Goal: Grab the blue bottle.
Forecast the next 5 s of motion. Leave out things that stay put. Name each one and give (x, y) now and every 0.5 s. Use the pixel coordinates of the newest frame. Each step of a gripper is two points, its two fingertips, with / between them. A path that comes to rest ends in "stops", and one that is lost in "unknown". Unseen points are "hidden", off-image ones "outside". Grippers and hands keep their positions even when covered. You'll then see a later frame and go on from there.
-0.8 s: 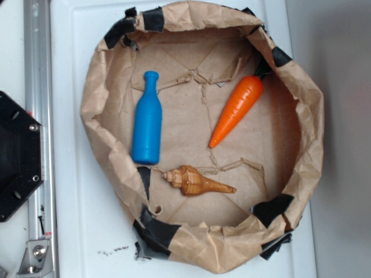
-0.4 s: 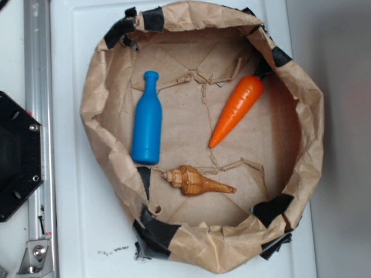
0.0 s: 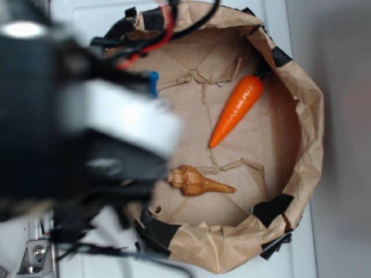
blue bottle: (147, 120) (147, 120) (147, 120) (147, 120) (191, 118) (201, 111) (201, 111) (201, 111) (207, 105) (190, 102) (171, 89)
orange toy carrot: (239, 107) (239, 107) (239, 107) (239, 107) (242, 107) (248, 107) (248, 107) (248, 107) (259, 109) stops
brown spiral seashell: (196, 182) (196, 182) (196, 182) (196, 182) (196, 182) (196, 182) (196, 182) (196, 182) (203, 184) (206, 185) (206, 185)
robot's right gripper: (95, 86)/(85, 169) (165, 58)/(155, 121) (156, 61)/(152, 118) (157, 59)/(153, 116) (153, 103)/(132, 147) (159, 109)/(134, 149) (197, 67)/(176, 119) (230, 80)/(199, 131) (231, 105)/(199, 139) (230, 93)/(207, 129) (206, 53)/(207, 109)

